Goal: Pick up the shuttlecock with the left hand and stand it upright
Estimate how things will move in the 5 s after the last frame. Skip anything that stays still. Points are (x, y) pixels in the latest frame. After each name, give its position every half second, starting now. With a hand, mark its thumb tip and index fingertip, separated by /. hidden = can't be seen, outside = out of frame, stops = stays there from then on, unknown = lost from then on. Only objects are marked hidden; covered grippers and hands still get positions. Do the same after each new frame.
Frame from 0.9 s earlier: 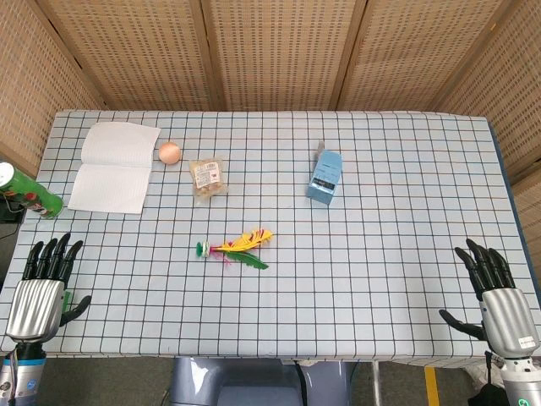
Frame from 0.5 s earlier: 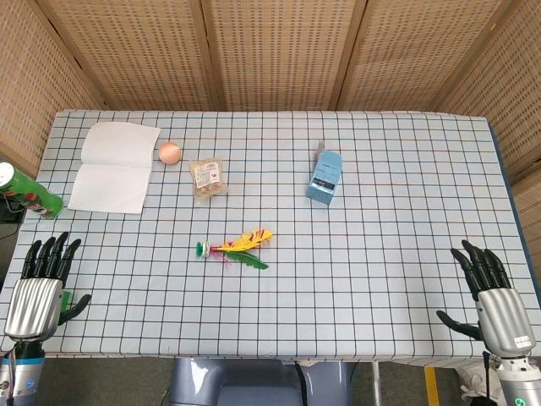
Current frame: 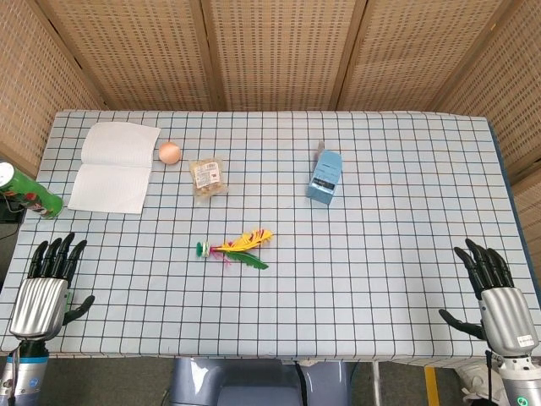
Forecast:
left robot hand: (93, 296)/(86, 240) (121, 289)/(121, 233) (182, 260)/(187, 222) (220, 245)/(227, 215) (233, 244)/(241, 216) (239, 245)/(247, 221) (241, 245)/(249, 225) (241, 247)/(247, 232) (241, 249)/(246, 239) (239, 249)/(243, 242) (239, 245)/(242, 239)
right robot hand: (440, 310)/(454, 248) (441, 308)/(458, 245) (445, 304)/(464, 242) (449, 301)/(468, 239) (450, 300)/(471, 238) (451, 299)/(473, 237) (451, 299)/(473, 236) (452, 298)/(475, 235) (453, 297)/(478, 235) stops

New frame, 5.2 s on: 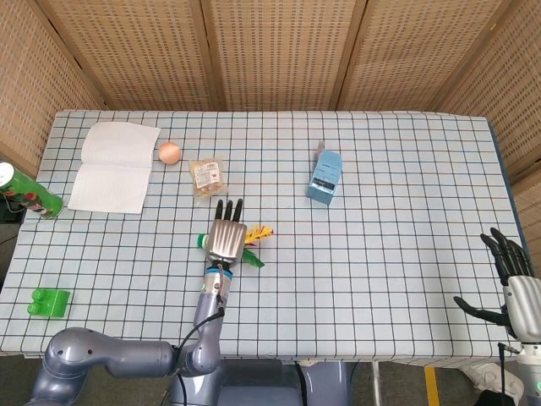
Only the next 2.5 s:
colorful feather shuttlecock: (236, 243) (227, 238) (218, 235) (199, 236) (188, 237) (179, 239)
left robot hand: (238, 244)/(242, 238) (227, 239)/(229, 233) (217, 237)/(216, 232) (197, 241)/(194, 236) (184, 245)/(181, 241) (178, 252)/(165, 226)
right robot hand: (454, 297)/(481, 234) (453, 298)/(478, 236) (450, 300)/(475, 237) (448, 301)/(473, 238) (446, 302)/(468, 240) (444, 303)/(466, 241)

